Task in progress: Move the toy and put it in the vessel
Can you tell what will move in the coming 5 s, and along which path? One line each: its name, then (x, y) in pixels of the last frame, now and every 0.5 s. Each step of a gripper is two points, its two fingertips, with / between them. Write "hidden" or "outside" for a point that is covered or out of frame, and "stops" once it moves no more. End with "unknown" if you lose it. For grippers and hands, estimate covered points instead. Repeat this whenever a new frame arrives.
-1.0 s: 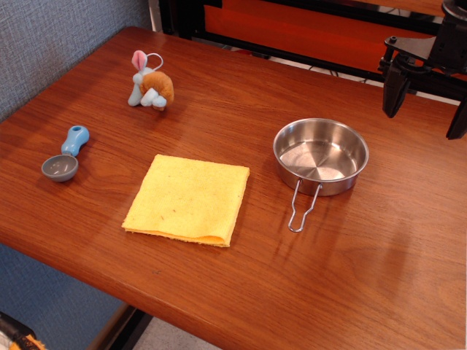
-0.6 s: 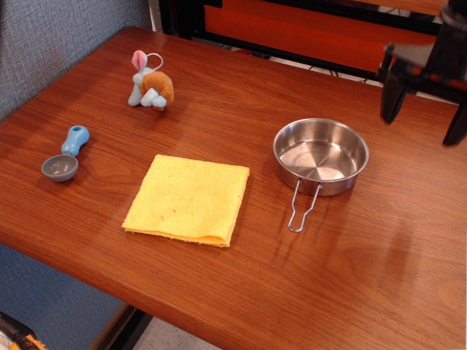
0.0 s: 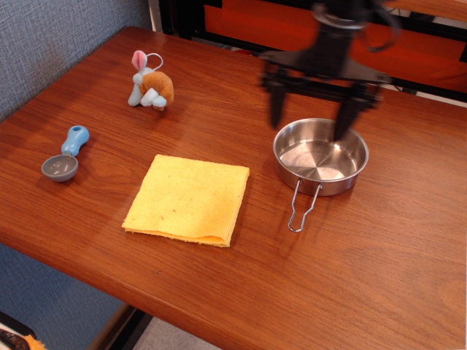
blue and brown plush toy: (152, 85) (152, 85) (152, 85) (151, 84) (151, 83) (158, 79) (162, 81) (157, 79) (183, 44) (284, 56) (341, 98)
black robot gripper: (275, 128)/(337, 141) (158, 125)/(218, 123) (101, 103)/(157, 97) (89, 91)/(139, 83) (103, 78)/(147, 68) (130, 87)/(169, 70) (144, 93)/(179, 77) (148, 84)/(169, 74) (177, 42)/(196, 37) (276, 53)/(298, 50) (334, 96)/(358, 93)

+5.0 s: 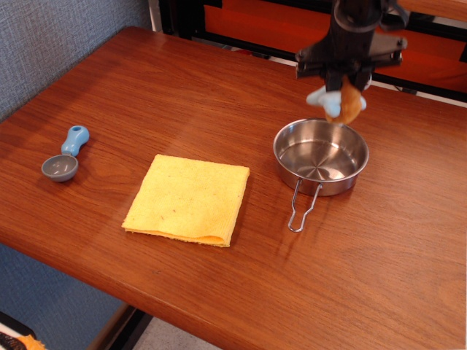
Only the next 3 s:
blue and brown plush toy: (341, 98) (340, 115) (339, 132) (325, 152) (322, 156) stops
steel pan with wire handle: (320, 158) (314, 163) (309, 168) stops
black robot gripper: (334, 96)/(358, 93) (331, 115)/(357, 111) (328, 135)/(356, 129) (310, 118)/(363, 110) (317, 82)/(378, 77) (254, 105)/(315, 108) (178, 134)/(240, 138)

